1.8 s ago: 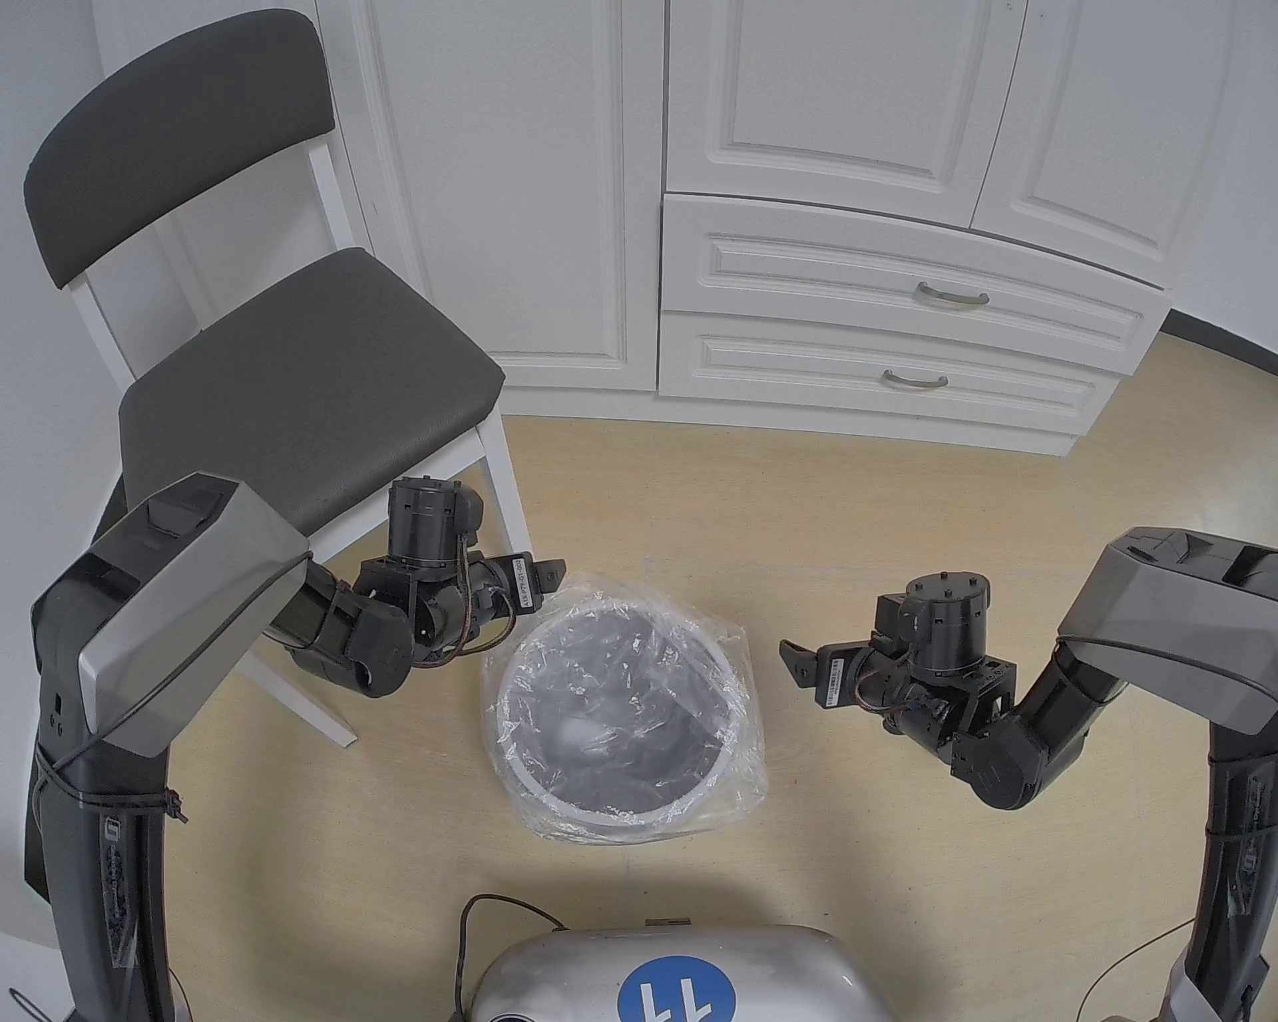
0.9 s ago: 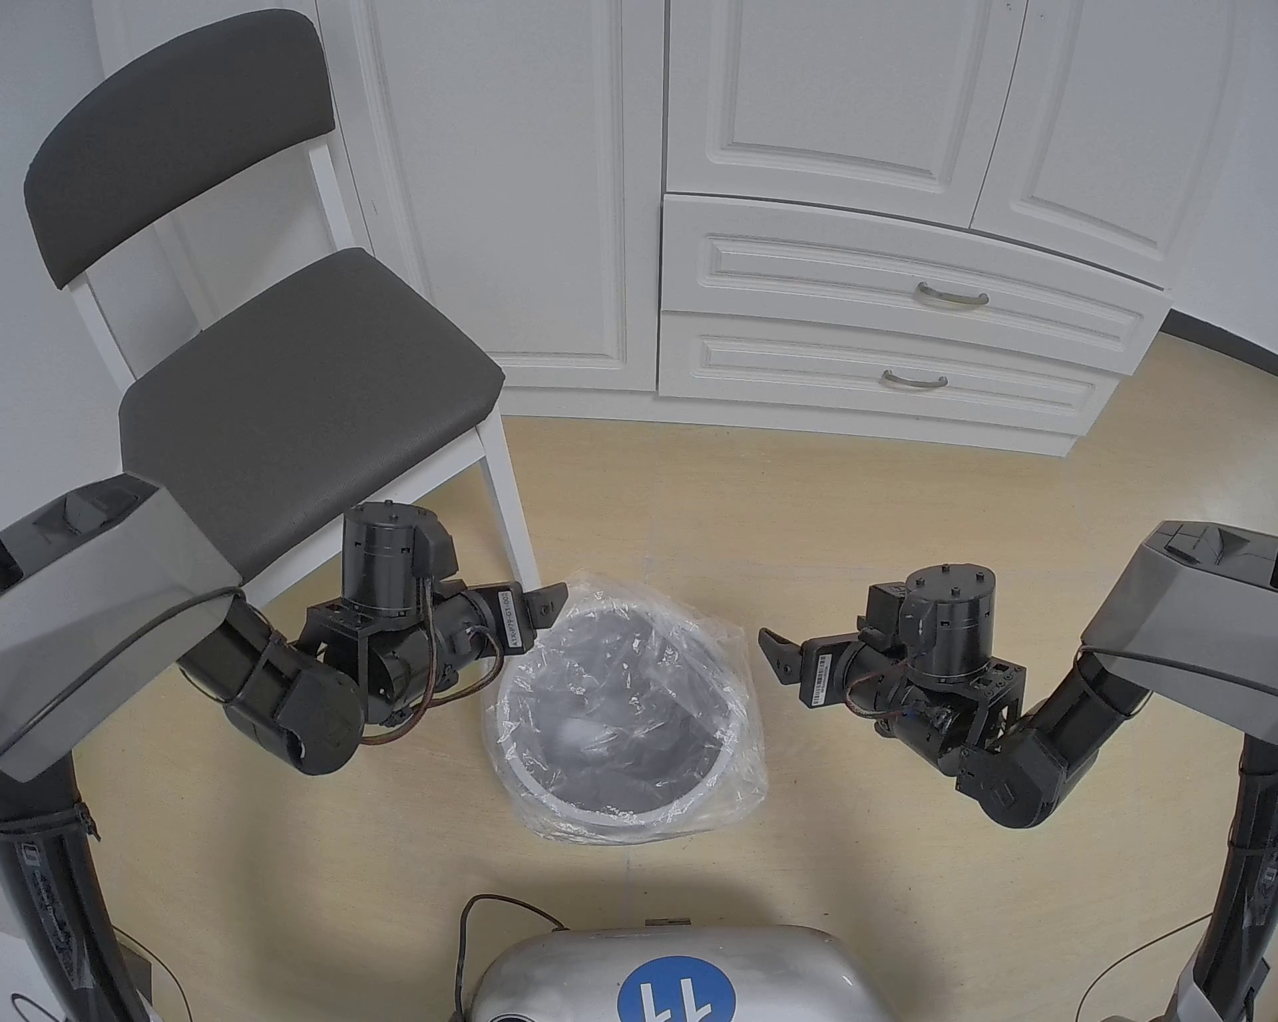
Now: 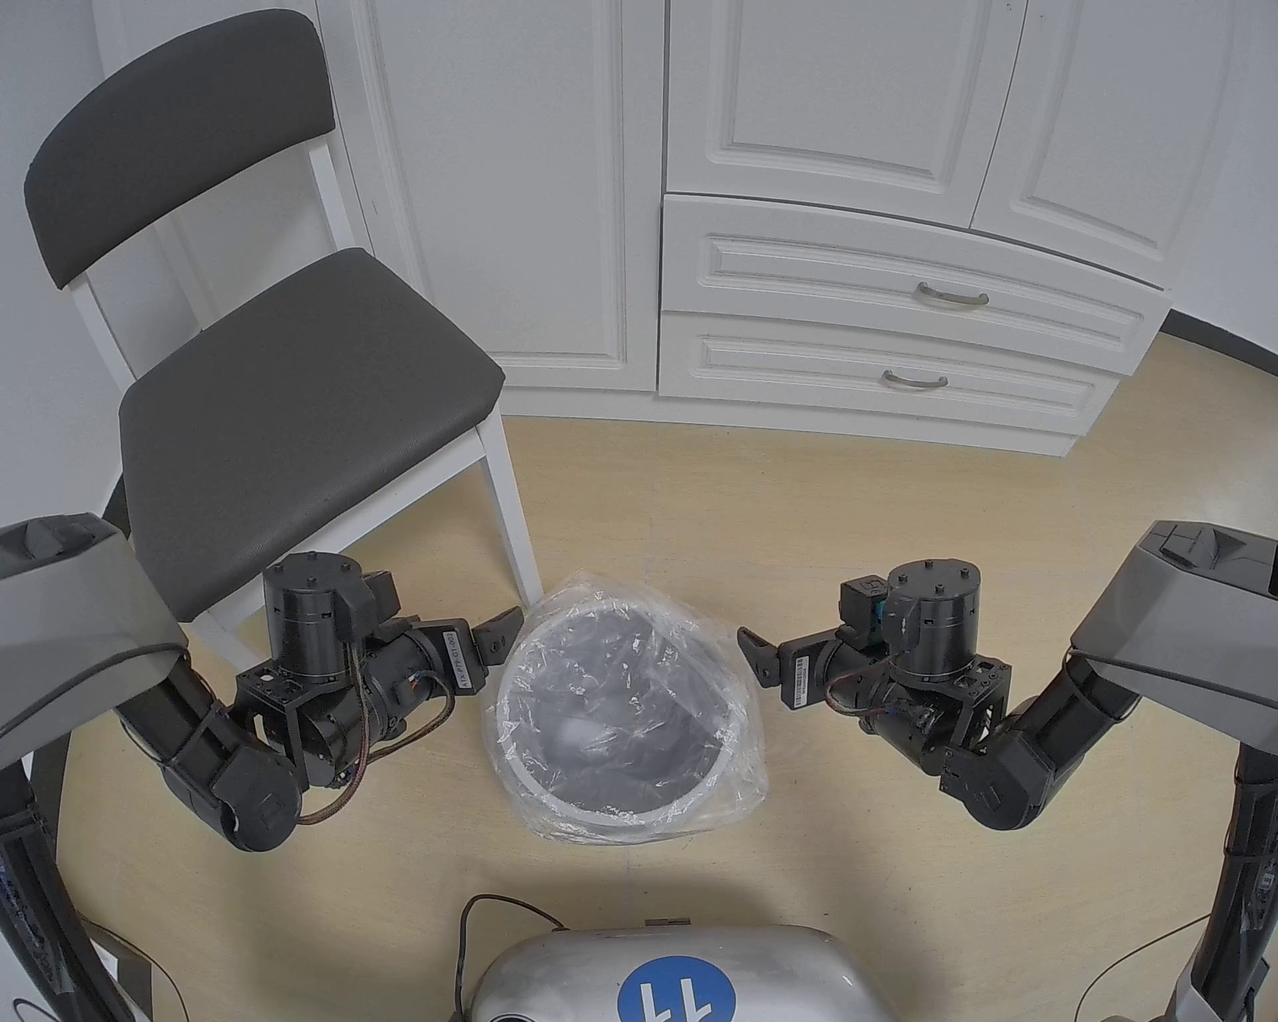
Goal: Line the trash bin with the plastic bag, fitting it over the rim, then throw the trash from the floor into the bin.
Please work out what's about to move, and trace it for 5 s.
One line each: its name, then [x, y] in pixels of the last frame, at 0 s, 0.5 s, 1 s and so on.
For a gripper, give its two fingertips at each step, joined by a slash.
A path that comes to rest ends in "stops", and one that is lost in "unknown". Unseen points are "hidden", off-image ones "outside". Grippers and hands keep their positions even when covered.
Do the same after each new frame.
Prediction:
robot's left gripper: [419, 621]/[516, 612] [415, 606]/[512, 596] stops
robot's right gripper: [746, 632]/[841, 607] [751, 653]/[843, 624] [729, 651]/[820, 626] [690, 666]/[780, 644] [678, 675]/[766, 655] [710, 636]/[797, 622] [726, 614]/[813, 604] [742, 619]/[823, 623] [748, 607]/[822, 625] [744, 606]/[816, 631] [743, 622]/[814, 646]

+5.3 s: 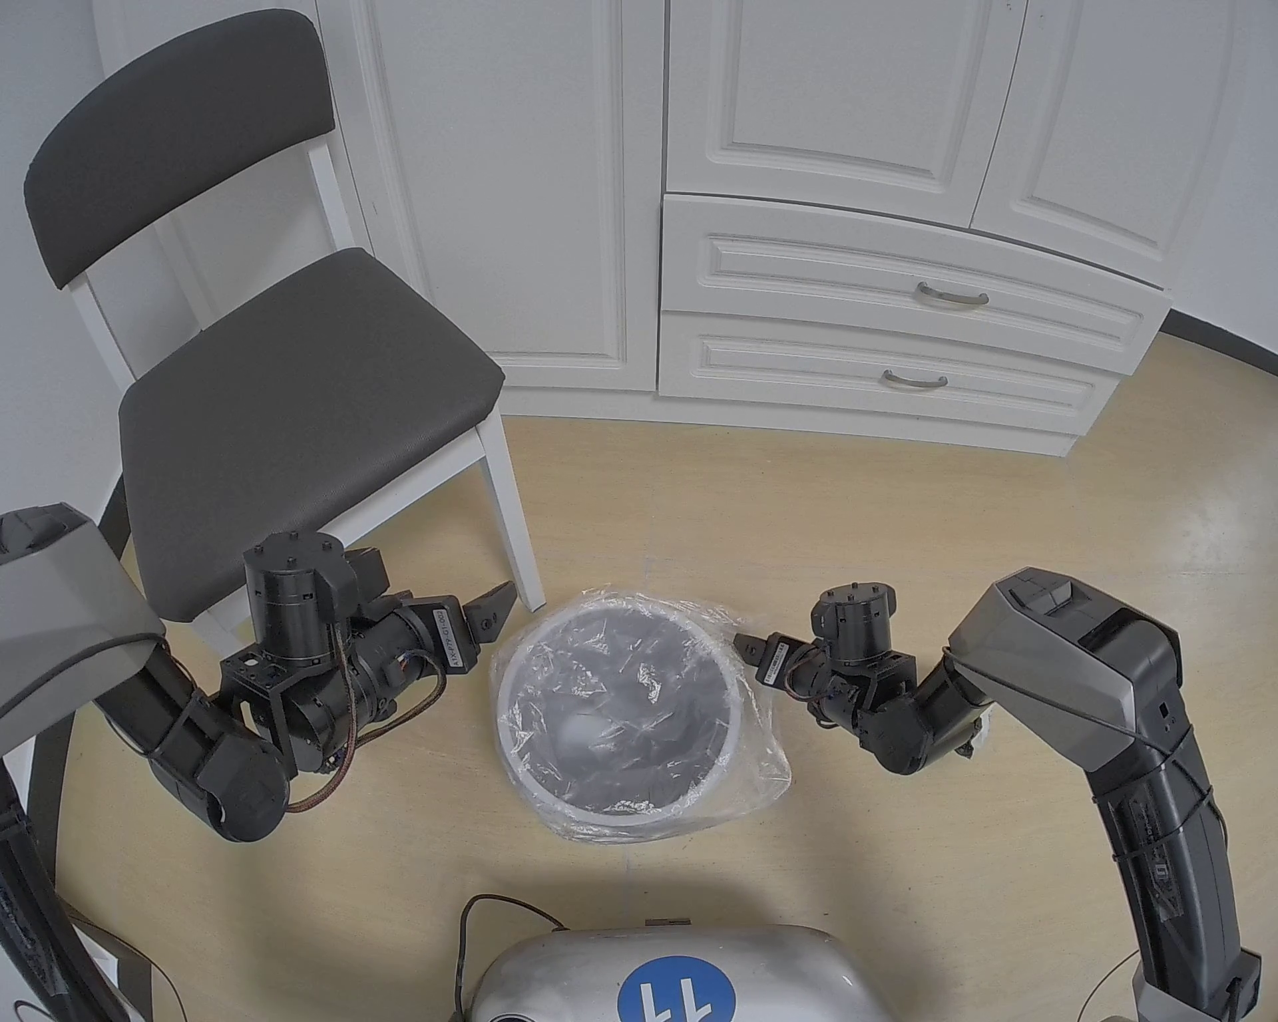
robot's left gripper: [411, 597]/[509, 587] [413, 601]/[511, 592] [412, 600]/[510, 591] [412, 599]/[510, 590] [428, 632]/[525, 627] [460, 684]/[554, 681] [453, 718]/[544, 717] [428, 715]/[518, 714] [436, 707]/[528, 708] [465, 723]/[563, 732] [491, 765]/[588, 785]
robot's right gripper: [742, 638]/[812, 661] [742, 658]/[811, 679] [754, 650]/[824, 671] [781, 631]/[852, 650] [791, 624]/[866, 633] [794, 631]/[875, 629] [783, 637]/[868, 626] [752, 667]/[842, 644] [738, 688]/[830, 657] [757, 661]/[850, 632] [774, 640]/[868, 612]

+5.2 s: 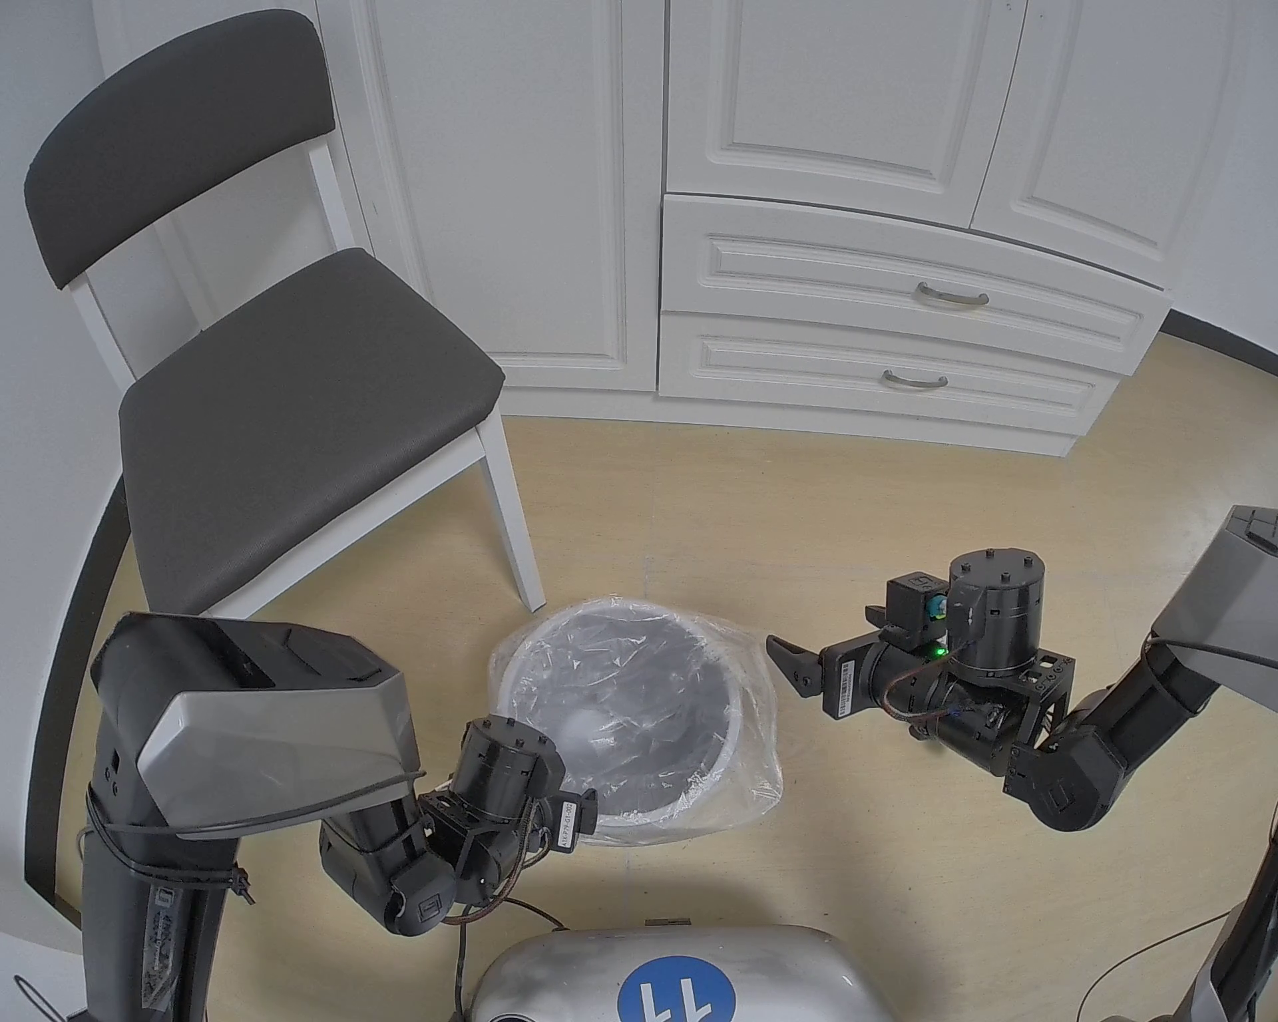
robot's left gripper: [492, 772]/[589, 792] [480, 747]/[578, 764] [451, 721]/[544, 728] [435, 719]/[527, 724] [442, 698]/[538, 702] [443, 669]/[545, 675] [424, 650]/[532, 658] [381, 659]/[493, 667] [355, 650]/[468, 657] stops
robot's right gripper: [774, 641]/[868, 612] [775, 640]/[869, 612] [781, 640]/[873, 613] [783, 639]/[875, 612] [793, 629]/[887, 598] [824, 642]/[919, 600] [878, 654]/[972, 603] [951, 673]/[1042, 631] [955, 622]/[1047, 623] [944, 636]/[1027, 645] [948, 677]/[1022, 686]

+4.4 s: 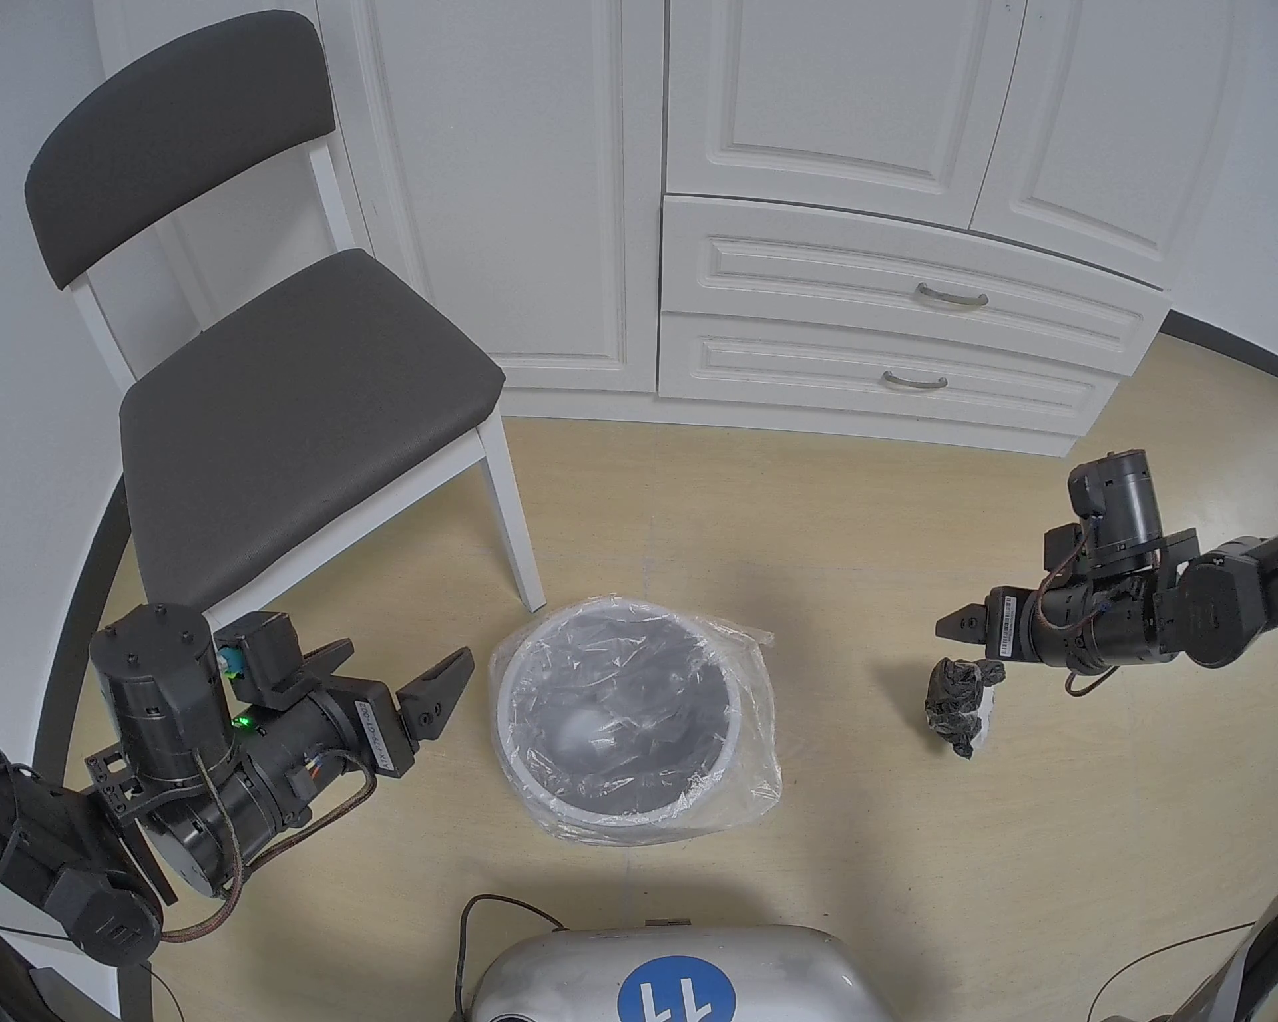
crumpled black and white trash: [961, 705] [961, 705] [961, 705] [960, 704] [960, 703] [958, 690] [917, 617] [741, 605] [615, 687] [628, 707] [644, 746]
robot's left gripper: [351, 647]/[465, 655] [351, 644]/[466, 652] [355, 639]/[470, 646] [368, 639]/[482, 646] [365, 631]/[479, 635] [361, 624]/[475, 629] [348, 606]/[463, 612] [326, 585]/[441, 593] [303, 567]/[416, 570] [286, 555]/[396, 555] [282, 555]/[392, 554]
robot's right gripper: [943, 630]/[1027, 638] [948, 672]/[1025, 680] [939, 676]/[1004, 691] [941, 657]/[997, 687] [937, 672]/[985, 701] [959, 679]/[964, 682] [906, 603]/[913, 604] [725, 592]/[734, 593] [598, 681]/[606, 683] [610, 701]/[617, 703] [622, 733]/[629, 735]

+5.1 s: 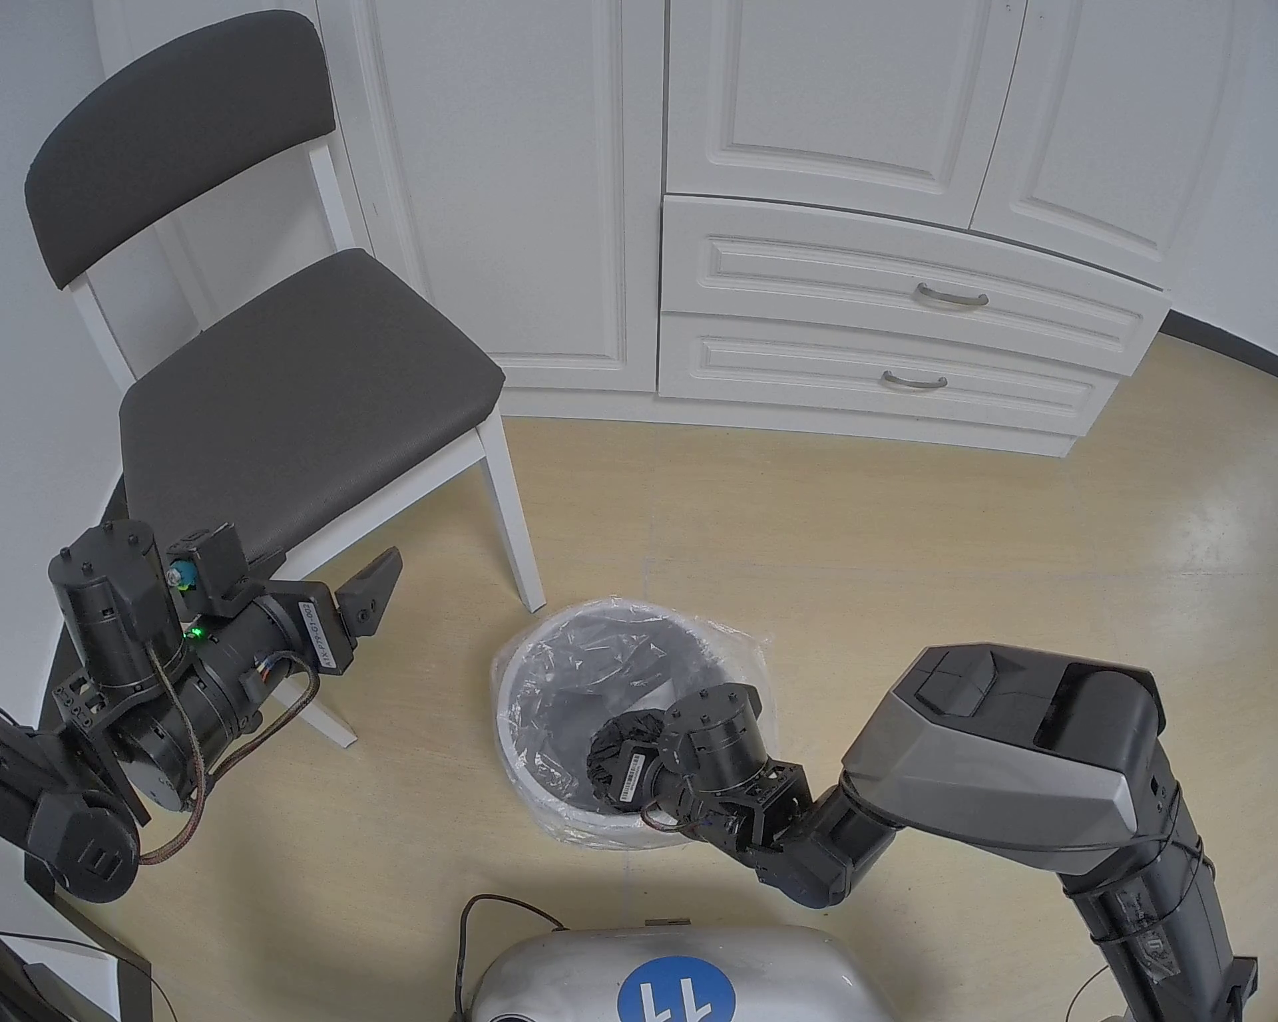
crumpled black and white trash: [647, 755] [637, 724] [640, 712] [642, 735] stops
robot's left gripper: [282, 555]/[392, 554] [284, 556]/[394, 555] [284, 555]/[395, 555] [284, 556]/[394, 556] [285, 557]/[395, 557] [285, 560]/[396, 561] [274, 560]/[387, 565] [141, 482]/[246, 485] outside/[50, 465] outside outside
robot's right gripper: [627, 748]/[634, 749] [619, 712]/[626, 714] [624, 709]/[631, 710] [625, 728]/[632, 730] [583, 714]/[668, 731] [589, 703]/[681, 712] [813, 591]/[913, 579] [1105, 429]/[1186, 452] outside outside outside

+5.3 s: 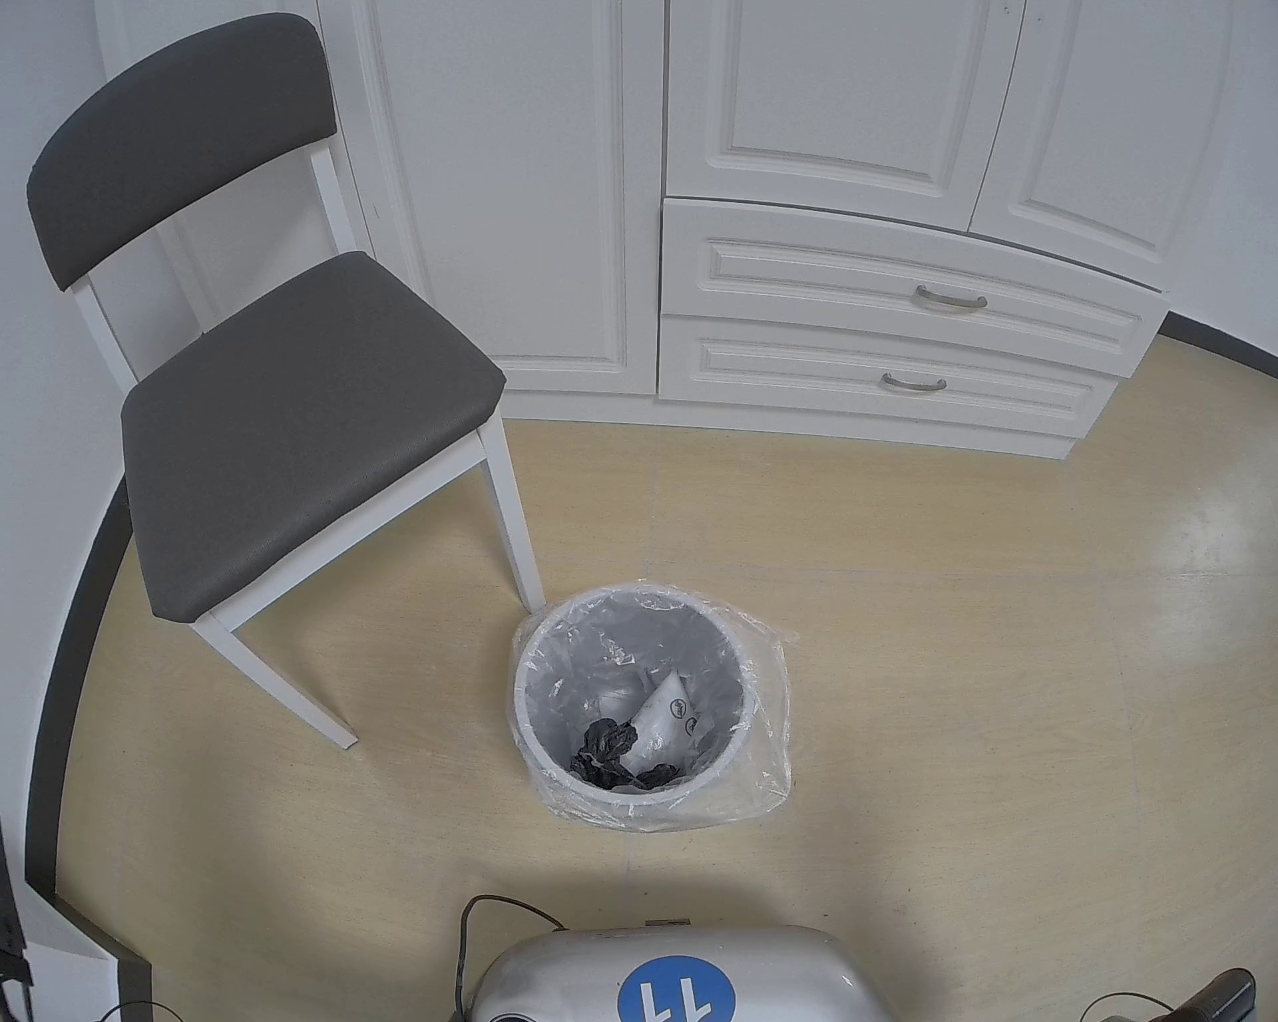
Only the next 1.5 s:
robot's left gripper: outside [16, 832]/[99, 863] [47, 852]/[134, 891] [53, 856]/[143, 900]
robot's right gripper: outside [1268, 791]/outside [1222, 838]/outside [1205, 854]/[1276, 805]

